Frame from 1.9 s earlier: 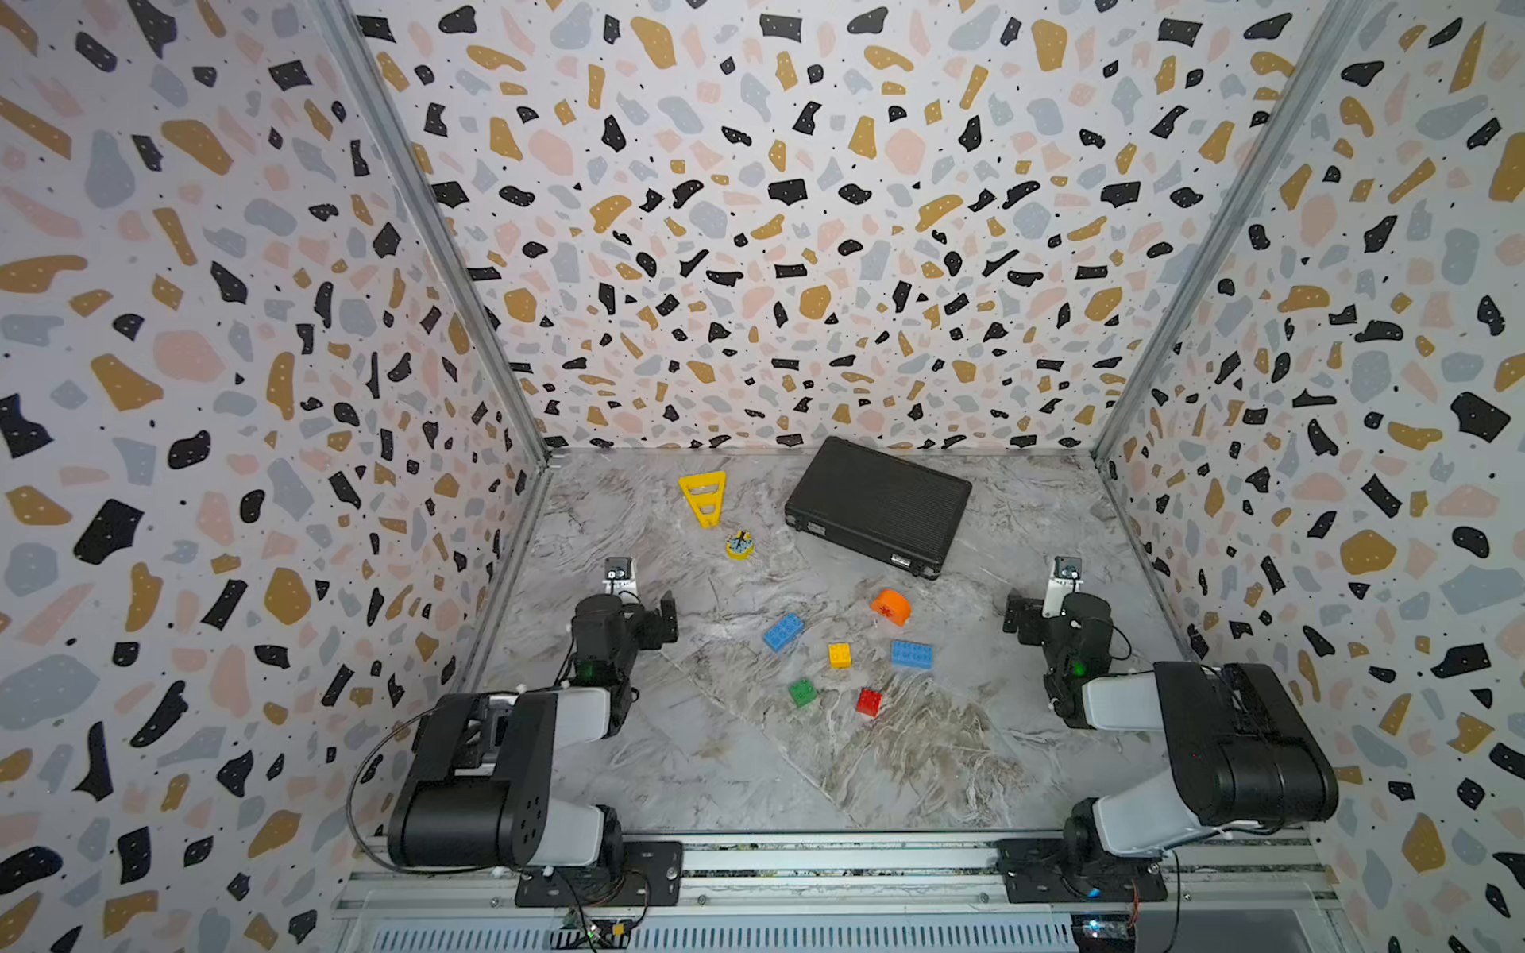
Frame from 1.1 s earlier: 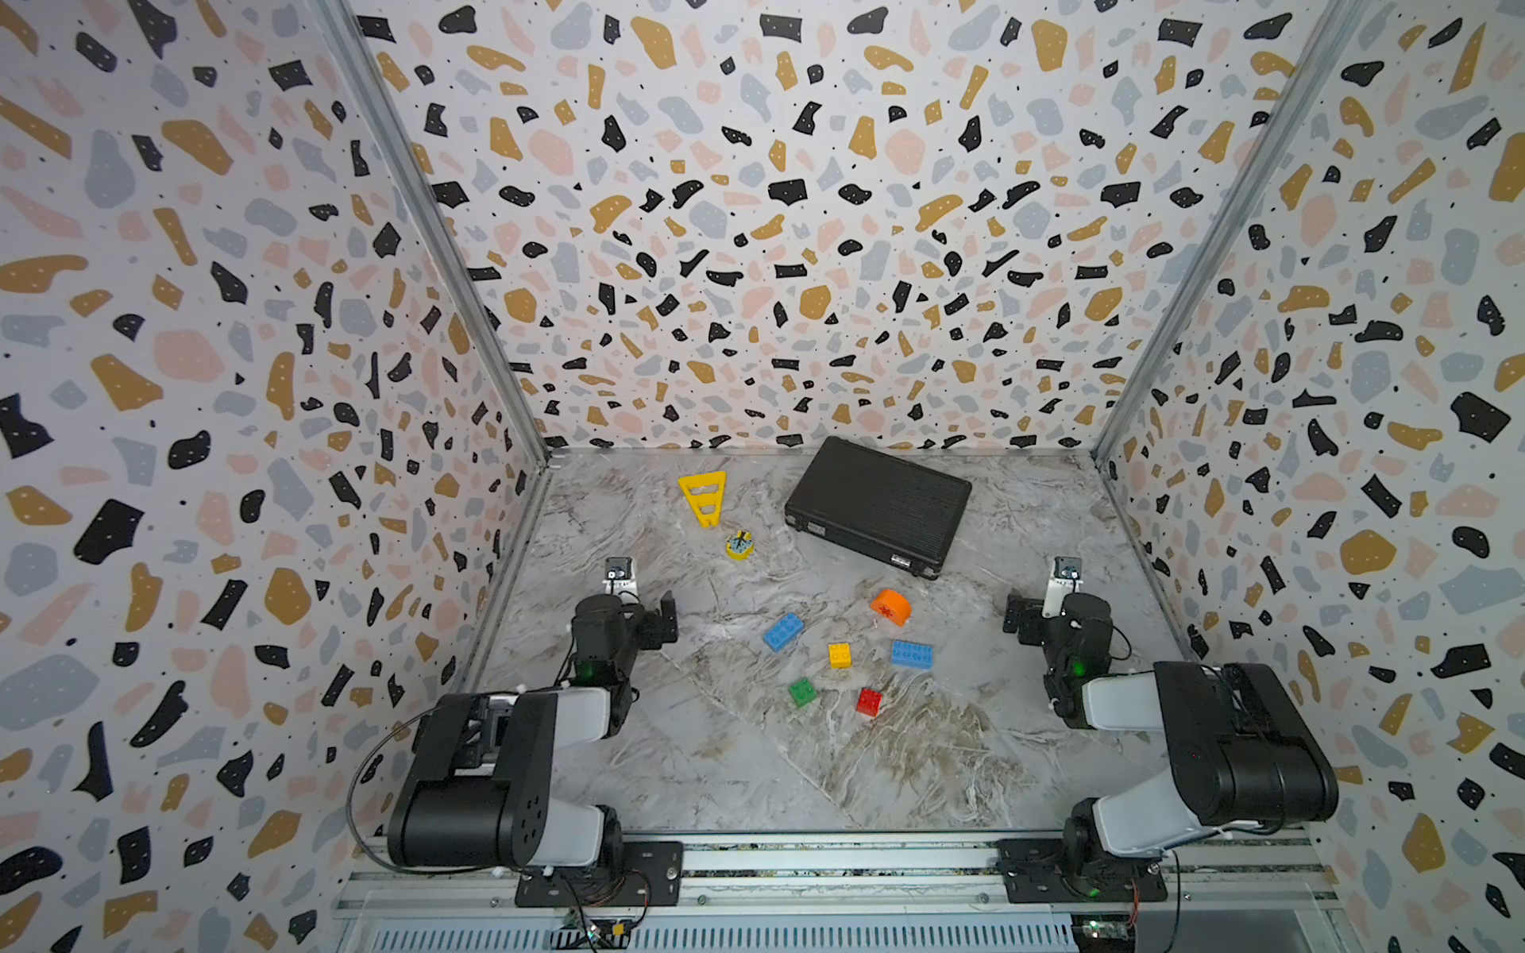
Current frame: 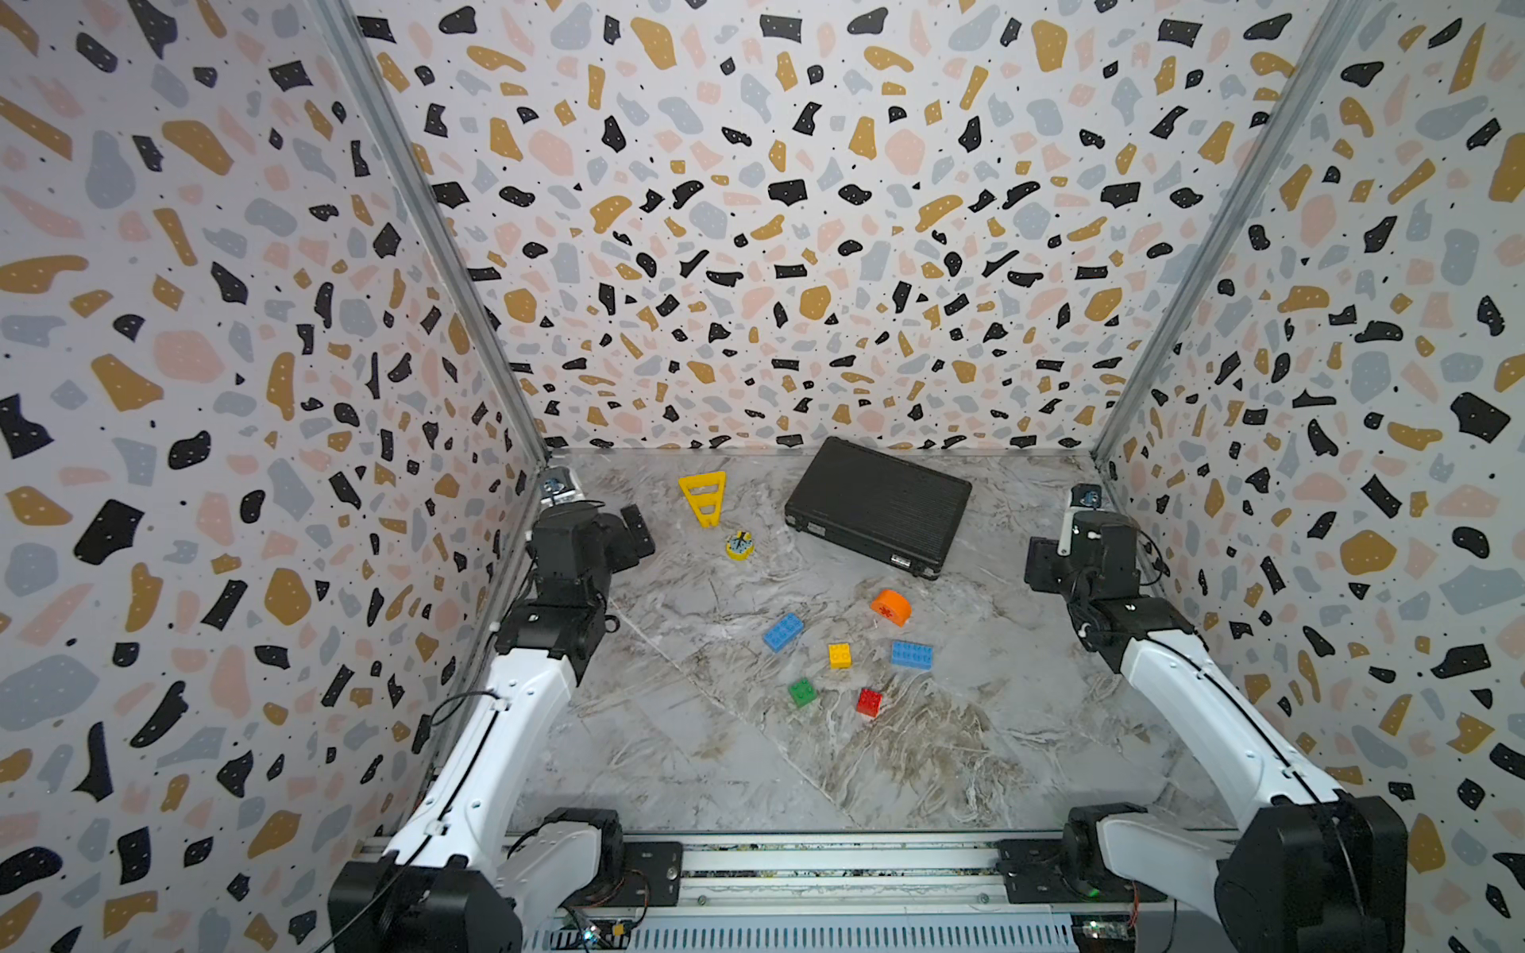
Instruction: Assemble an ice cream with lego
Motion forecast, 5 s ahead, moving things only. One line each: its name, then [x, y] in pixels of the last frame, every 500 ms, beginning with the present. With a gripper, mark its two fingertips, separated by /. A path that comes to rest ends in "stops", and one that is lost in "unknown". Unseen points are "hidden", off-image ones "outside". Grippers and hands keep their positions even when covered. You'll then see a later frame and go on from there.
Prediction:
red square brick: [867, 700] [867, 700] [867, 700] [867, 700] [867, 700] [867, 700] [867, 700] hidden hidden [841, 654] [839, 650]
robot's left gripper: [568, 532]/[633, 510] [653, 598]/[720, 591] [668, 649]/[733, 641] [673, 656]/[737, 651] stops
robot's right gripper: [1036, 545]/[1081, 550] [938, 618]/[978, 606] [878, 666]/[916, 658] [854, 689]/[894, 689] [855, 695]/[889, 696] [857, 695]/[881, 695] [858, 697]/[883, 697] [858, 686]/[877, 685] [825, 654]/[844, 651] [838, 649]/[857, 646] [834, 644]/[853, 642]

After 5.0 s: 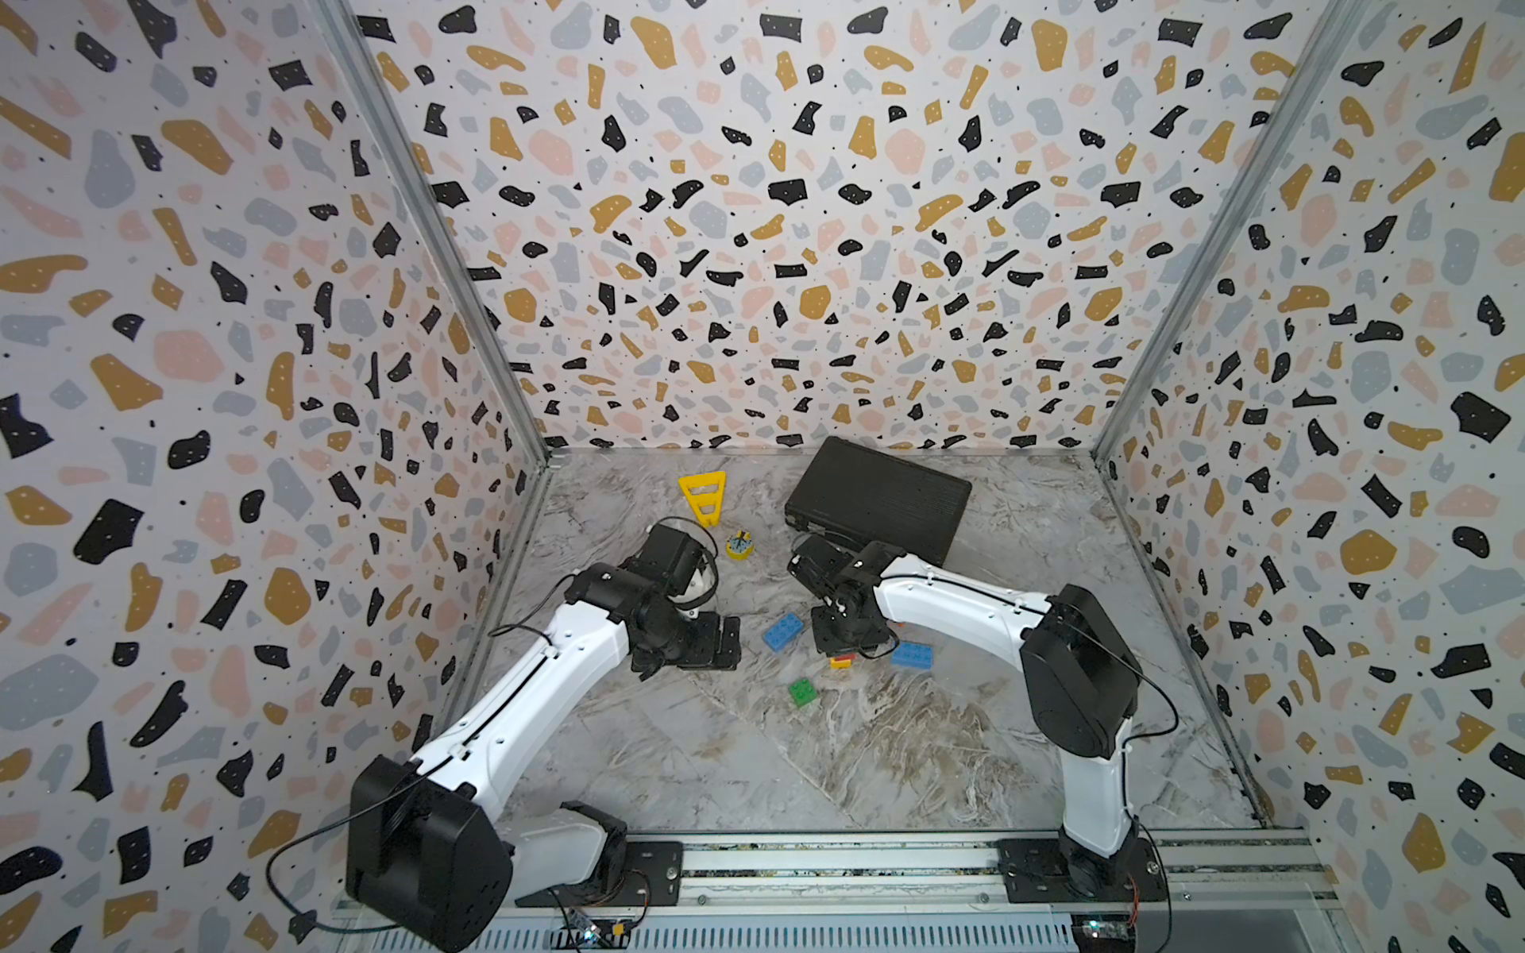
robot's right gripper: [834, 644]/[853, 642] [834, 645]/[852, 642] [829, 645]/[848, 642] [830, 645]/[849, 643] [830, 644]/[848, 643] [830, 646]/[849, 645] [830, 649]/[848, 648] [830, 649]/[849, 648] [830, 650]/[849, 649] [825, 654]/[863, 649] [849, 619]/[886, 613]

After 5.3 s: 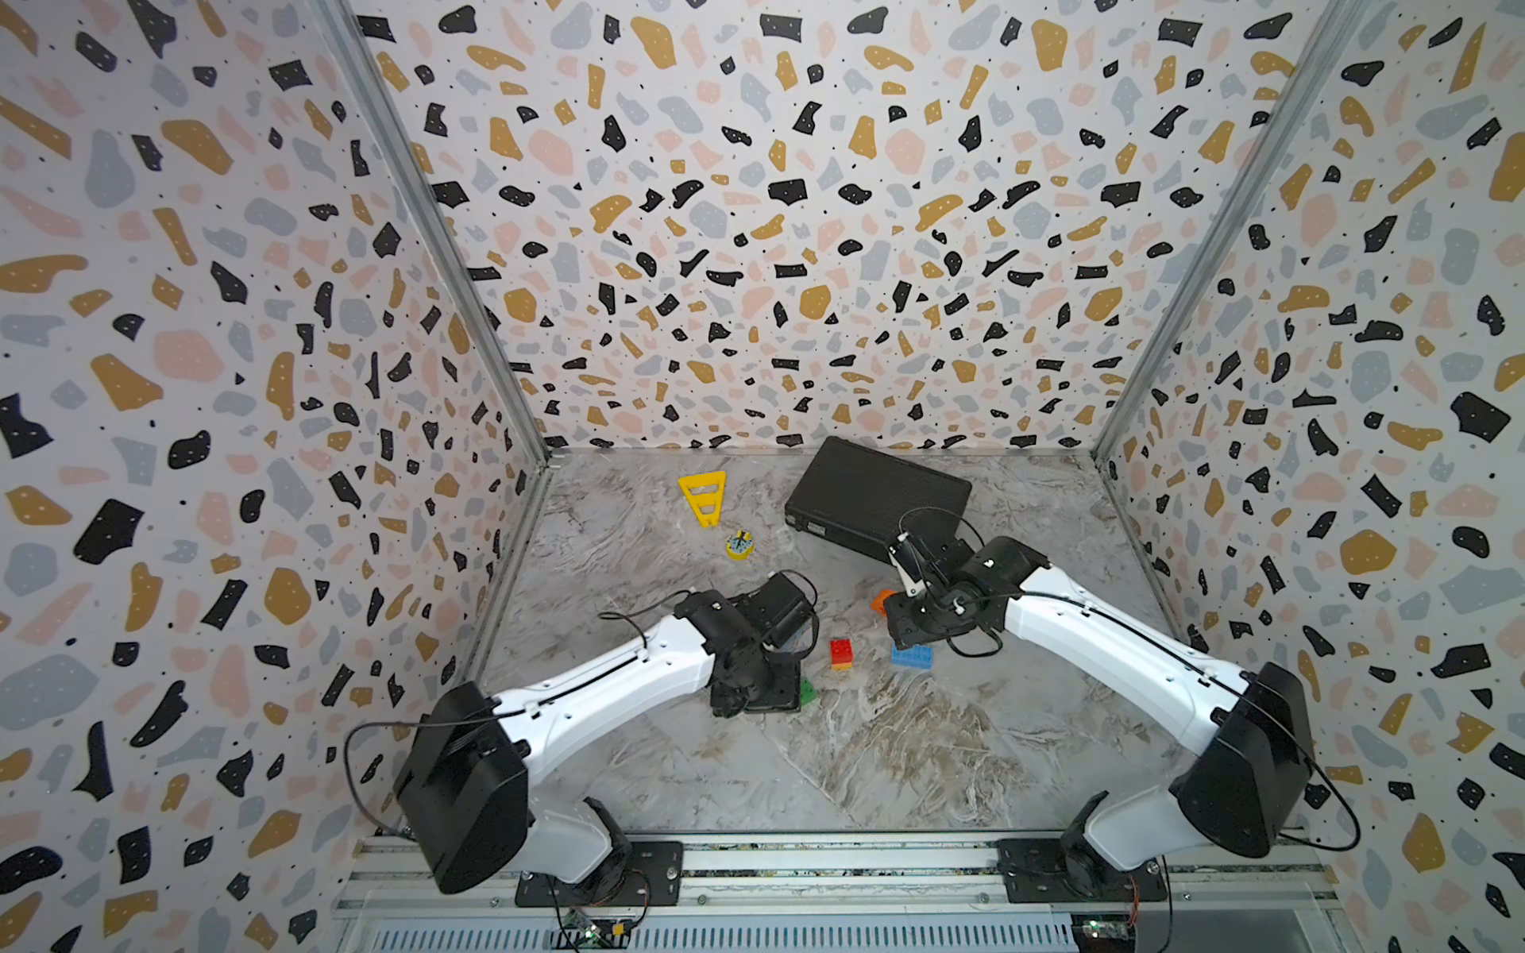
green square brick: [803, 691] hidden hidden hidden hidden hidden [815, 658] [832, 656] stops
robot's left gripper: [745, 704]/[791, 701] [780, 697]/[820, 686] [788, 693]/[819, 683] [790, 692]/[819, 683] [792, 691]/[818, 683] [795, 691]/[814, 685] [802, 655]/[820, 654] [830, 649]/[847, 650] [832, 641]/[849, 640] stops
robot's right gripper: [891, 630]/[925, 621] [909, 654]/[940, 642] [910, 652]/[941, 641] [911, 654]/[941, 643] [912, 655]/[941, 644] [912, 655]/[940, 645] [938, 642]/[966, 636] [960, 636]/[988, 633] stops

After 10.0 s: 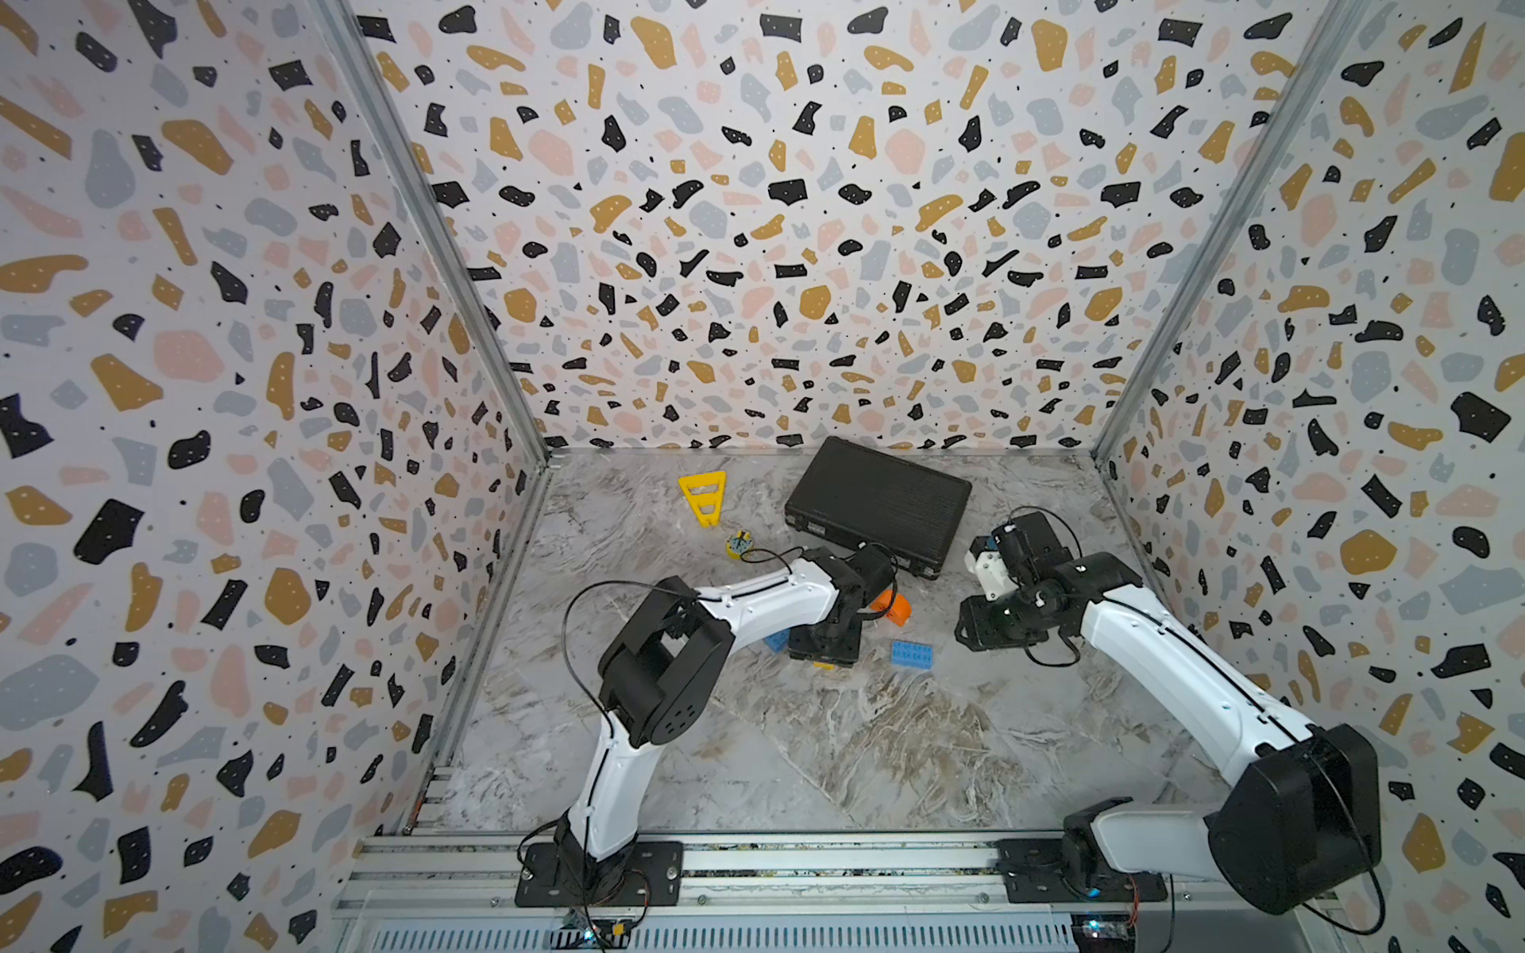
robot's left gripper: [807, 655]/[837, 660] [803, 631]/[841, 638] [803, 625]/[842, 632] [783, 609]/[819, 613] [769, 604]/[805, 606] [769, 605]/[804, 607] [768, 607]/[804, 609] [765, 607]/[801, 609] [717, 607]/[753, 600] [683, 619]/[714, 601] [677, 622]/[707, 602]
robot's right gripper: [957, 635]/[984, 633] [955, 638]/[986, 635] [938, 651]/[966, 634] [921, 661]/[935, 632] [904, 661]/[914, 632] [909, 656]/[917, 633] [914, 655]/[920, 638] [920, 655]/[928, 640] [877, 629]/[885, 611] [837, 646]/[843, 629] [826, 646]/[832, 630]

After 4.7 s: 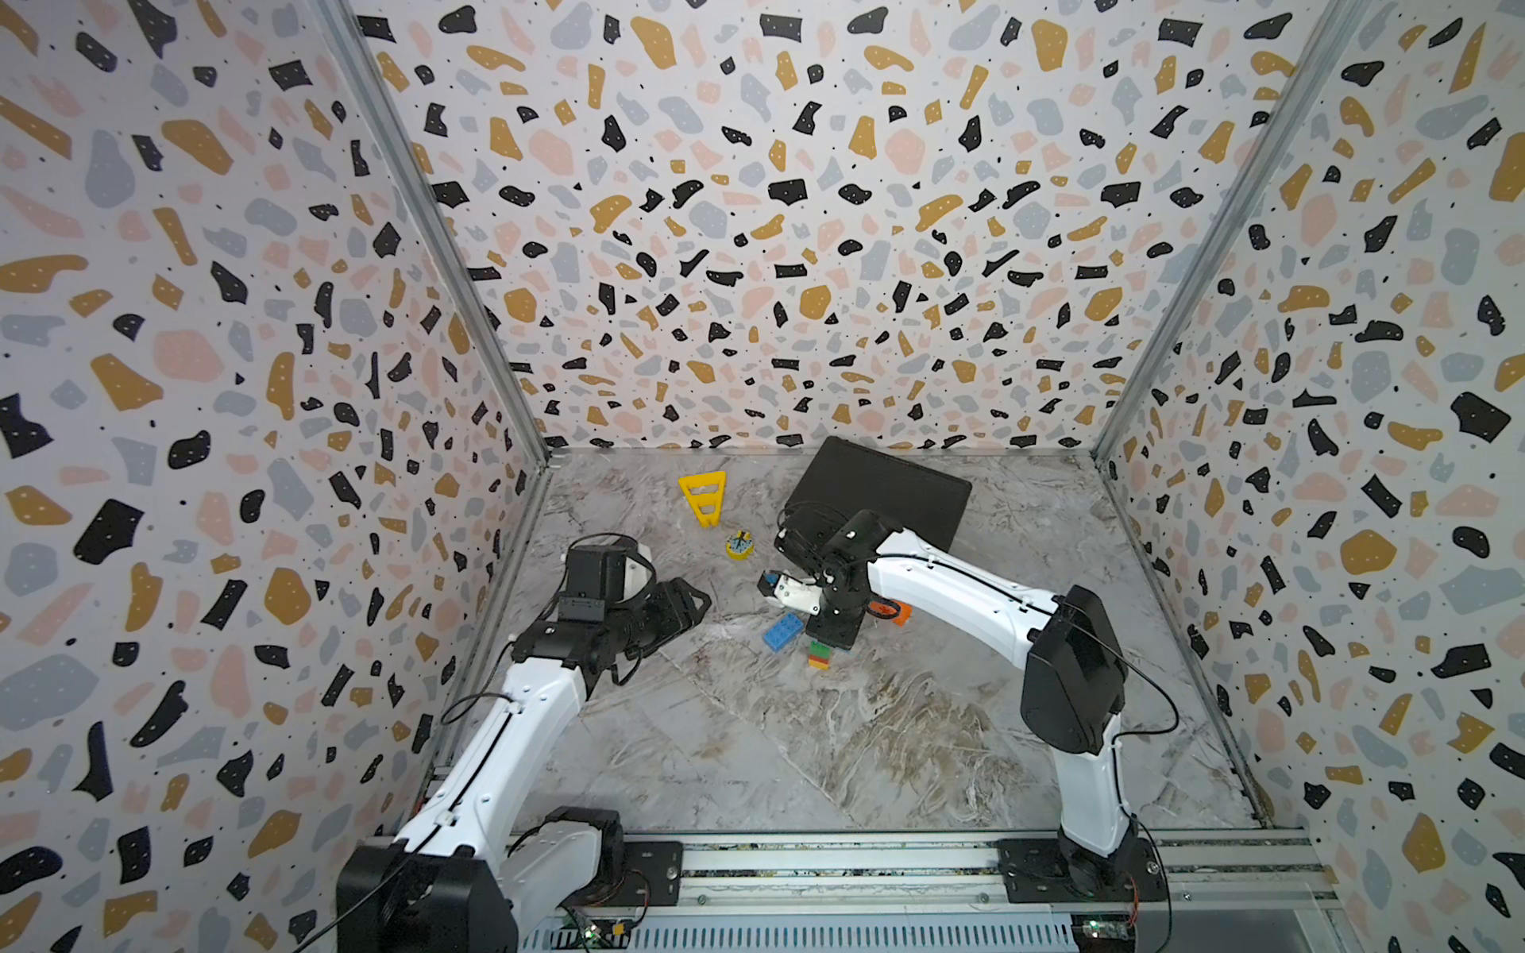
red square brick: [817, 655] [817, 655] [817, 655] [817, 655] [817, 655] [815, 655] [821, 662] [846, 682] [876, 706] stops
yellow square brick: [817, 662] [817, 662] [817, 662] [817, 662] [817, 662] [815, 662] [821, 668] [846, 687] [877, 711] stops
robot's right gripper: [829, 641]/[835, 624] [823, 646]/[829, 629] [820, 646]/[827, 629] [818, 646]/[824, 629] [817, 648]/[823, 631] [812, 649]/[817, 632] [811, 649]/[815, 632] [853, 672]/[853, 654] [878, 697]/[870, 678] stops

